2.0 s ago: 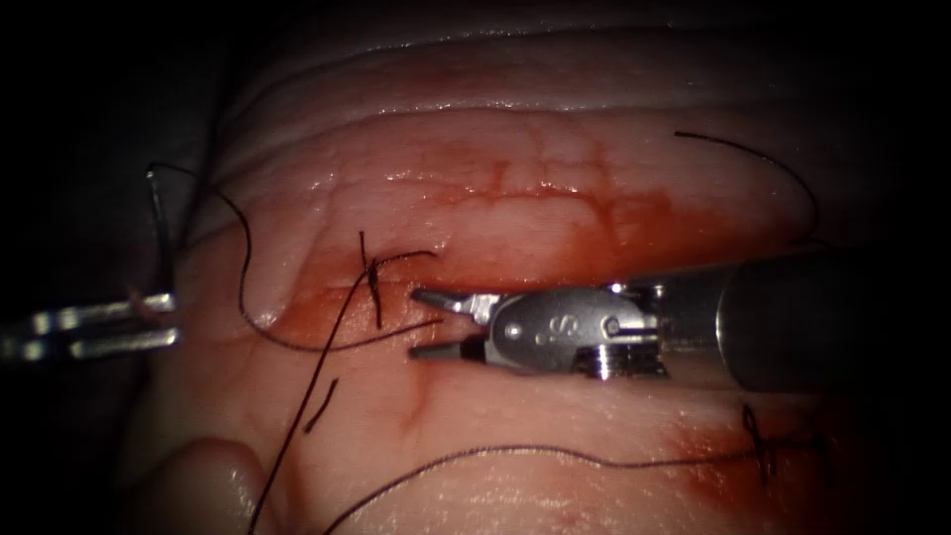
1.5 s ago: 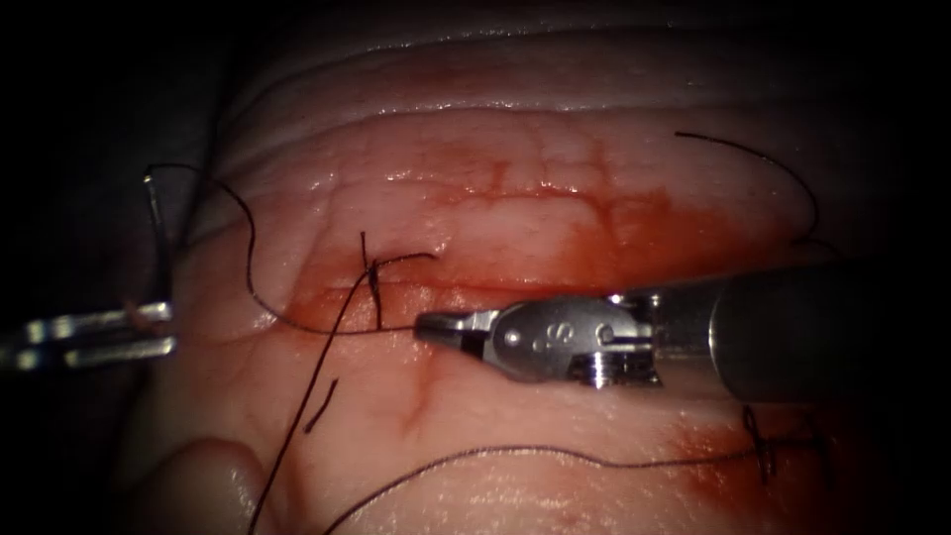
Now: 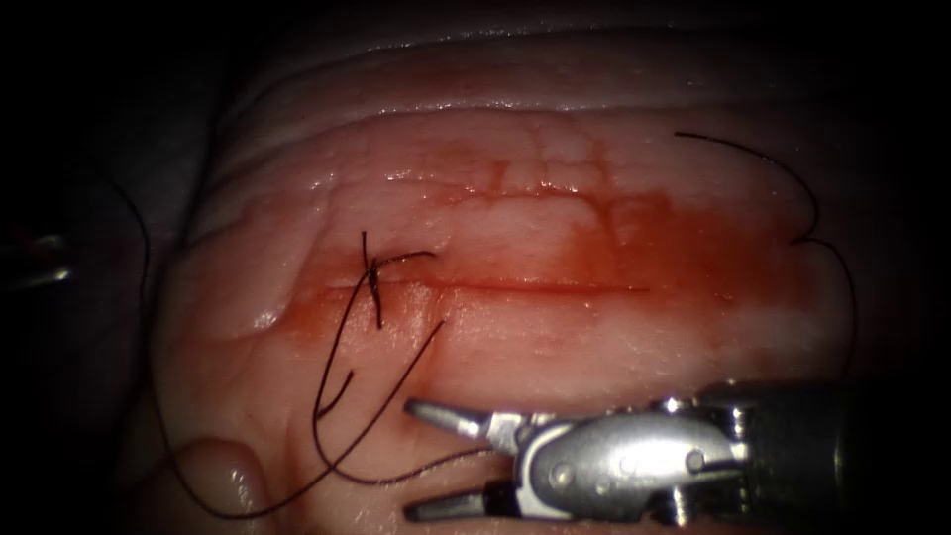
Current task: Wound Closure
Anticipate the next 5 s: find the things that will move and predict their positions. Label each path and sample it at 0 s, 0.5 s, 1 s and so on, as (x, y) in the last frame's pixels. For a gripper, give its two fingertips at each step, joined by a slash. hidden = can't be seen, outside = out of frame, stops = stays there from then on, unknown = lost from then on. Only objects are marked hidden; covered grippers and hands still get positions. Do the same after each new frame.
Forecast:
curved suture needle: (71, 205) (89, 205) (87, 205) (94, 208) (103, 212) (113, 216) (123, 218) stops
black suture thread: (450, 374) (449, 373) (449, 373) (442, 369) (435, 364) (427, 359) (425, 362) (418, 363) (430, 355) (428, 358) (440, 344)
left gripper: (64, 242)/(68, 273) (98, 238)/(104, 267) (102, 243)/(108, 274) (111, 248)/(117, 279) (122, 253)/(128, 283) (133, 258)/(139, 287) (141, 261)/(149, 292) (144, 263)/(154, 293) stops
right gripper: (406, 406)/(406, 513) (429, 284)/(426, 366) (431, 322)/(430, 346) (431, 377)/(435, 393) (432, 436)/(440, 458) (432, 495)/(445, 522) (431, 361)/(442, 428) (414, 330)/(416, 355) (439, 468)/(439, 484) outside (453, 473)/(475, 533)

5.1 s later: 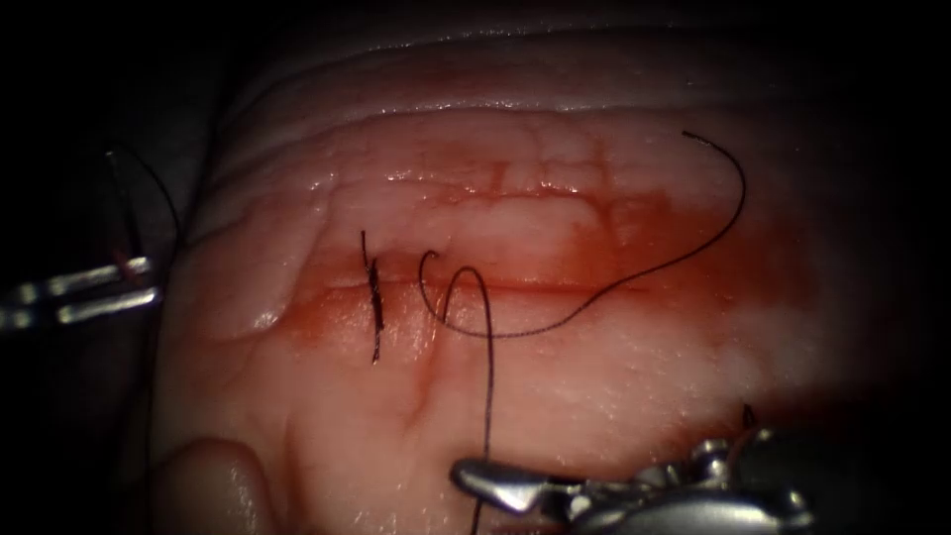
black suture thread: (443, 340) (458, 327) (457, 327) (456, 327) (452, 337) (428, 353) (413, 359) (398, 364) (394, 366) (401, 367) (364, 374)
right gripper: (453, 473)/(475, 533) (580, 406)/(575, 495) (608, 314)/(582, 410) (544, 238)/(511, 326) (474, 294)/(471, 307) (472, 418)/(469, 438) (487, 392)/(487, 444) (501, 365)/(505, 449) (459, 288)/(458, 369) (441, 330)/(441, 343) (437, 492)/(437, 508)

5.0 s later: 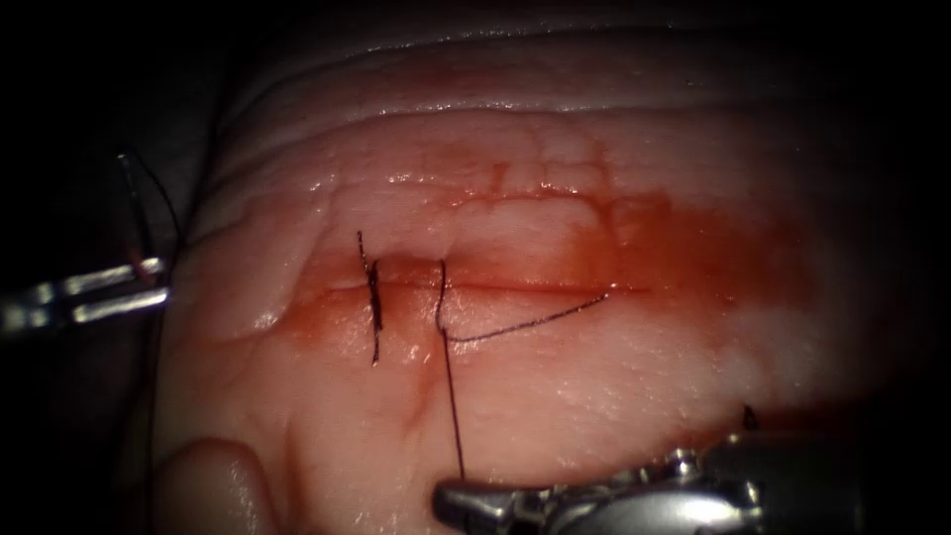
curved suture needle: (143, 224) (143, 225) (143, 225) (143, 226) (160, 201) (354, 96) (416, 105) (428, 131) stops
black suture thread: (364, 374) (352, 373) (339, 373) (327, 372) (316, 354) (330, 336) (330, 328) (327, 324) (327, 323) stops
left gripper: (161, 266)/(166, 296) (162, 267)/(168, 297) (163, 268)/(169, 298) (165, 269)/(171, 299) (179, 240)/(185, 270) (365, 78)/(371, 99) (433, 51)/(444, 86) (421, 52)/(444, 121) (372, 80)/(403, 176) (359, 178)/(383, 262) (347, 275)/(363, 348)
right gripper: (437, 492)/(437, 508) (437, 440)/(437, 456) (437, 388)/(437, 403) (437, 336)/(437, 351) (437, 365)/(430, 433) (548, 344)/(536, 427) (585, 327)/(568, 420) (570, 281)/(541, 368) (524, 218)/(484, 277) (489, 202)/(461, 242) (454, 185)/(439, 207)

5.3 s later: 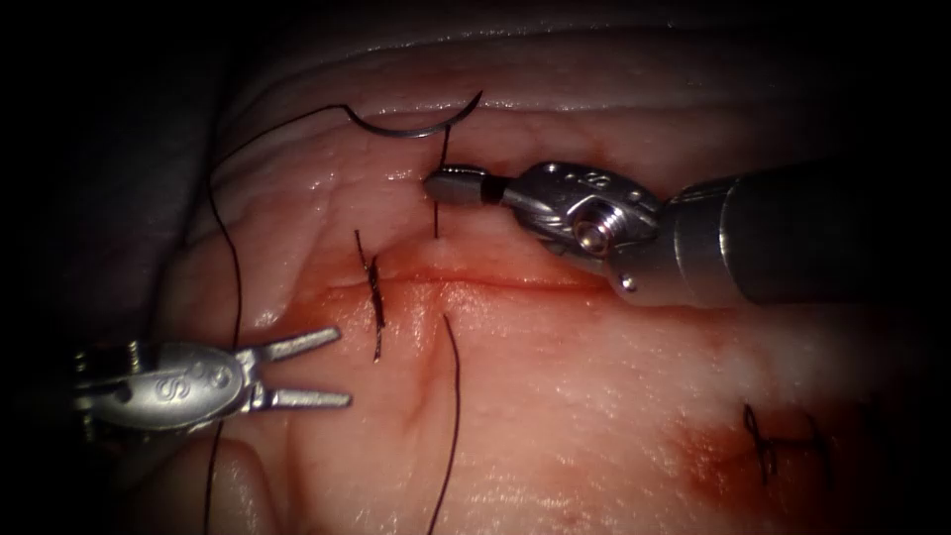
black suture thread: (325, 314) (325, 314) (325, 314) (325, 314) (324, 313) (324, 311) (326, 308) (327, 308) (343, 306) (362, 304) (372, 303)
left gripper: (339, 333)/(351, 400) (364, 372)/(366, 435) (450, 431)/(434, 520) (445, 430)/(437, 525) (446, 426)/(443, 483) (446, 381)/(446, 398) (451, 309)/(451, 326) (454, 309)/(454, 326) (469, 321)/(462, 391) (486, 333)/(470, 467) (519, 372)/(502, 518)
right gripper: (432, 175)/(425, 186) (434, 150)/(426, 163) (539, 114)/(505, 174) (563, 171)/(533, 233) (566, 197)/(539, 262) (545, 230)/(522, 306) (472, 248)/(457, 342) (429, 258)/(423, 292) (449, 237)/(445, 254) (483, 209)/(478, 224) (498, 194)/(494, 209)

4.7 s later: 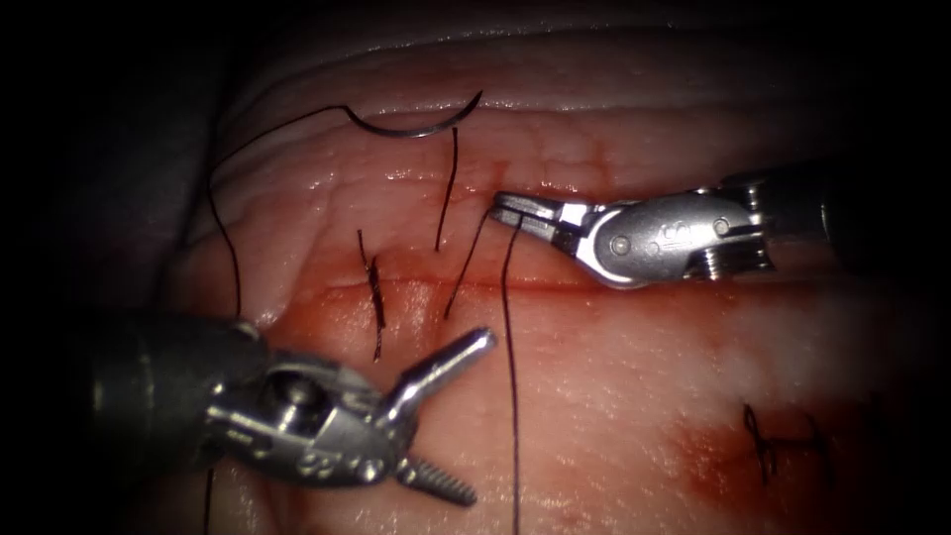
black suture thread: (370, 303) (373, 303) (348, 300) (305, 289) (281, 280) (285, 278) (303, 279) (329, 281) (343, 285) (339, 291) (335, 296)
left gripper: (493, 337)/(474, 498) (537, 395)/(521, 531) (437, 395)/(432, 460) (279, 363)/(282, 382) (201, 338)/(205, 356) (217, 333)/(220, 352) (266, 312)/(269, 331) (336, 283)/(338, 301) (381, 253)/(382, 269) (391, 219)/(392, 236) (400, 186)/(401, 203)
right gripper: (496, 198)/(492, 213) (499, 191)/(496, 206) (495, 217)/(491, 233) (505, 229)/(494, 288) (479, 165)/(471, 215) (371, 147)/(370, 161) (317, 169)/(316, 183) (319, 182)/(318, 199) (326, 199)/(326, 227) (341, 221)/(342, 276) (356, 244)/(358, 324)

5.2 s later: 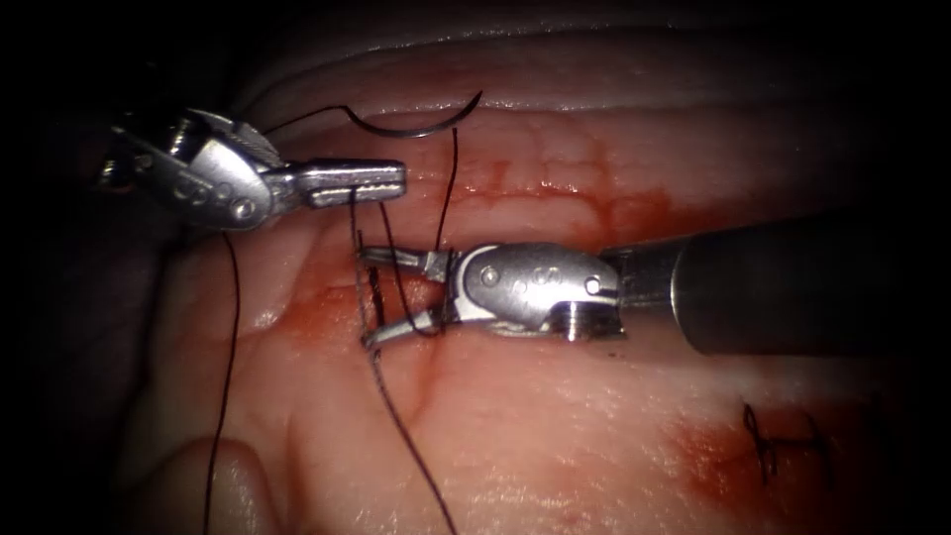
black suture thread: (333, 299) (339, 302) (347, 307) (359, 310) (369, 312) (380, 312) (388, 312) (390, 311) (388, 297) stops
left gripper: (404, 172)/(404, 190) (413, 182)/(412, 200) (395, 235)/(394, 248) (398, 282)/(396, 295) (417, 321)/(415, 337) (430, 317)/(430, 331) (436, 316)/(437, 330) (445, 308)/(446, 323) (459, 254)/(461, 271) (456, 237)/(457, 254) (444, 259)/(444, 275)
right gripper: (363, 253)/(364, 343) (354, 258)/(355, 327) (366, 245)/(365, 301) (382, 247)/(379, 298) (394, 257)/(390, 303) (411, 240)/(396, 296) (426, 198)/(401, 244) (432, 194)/(409, 232) (444, 172)/(421, 205) (443, 152)/(423, 179) (440, 137)/(435, 146)

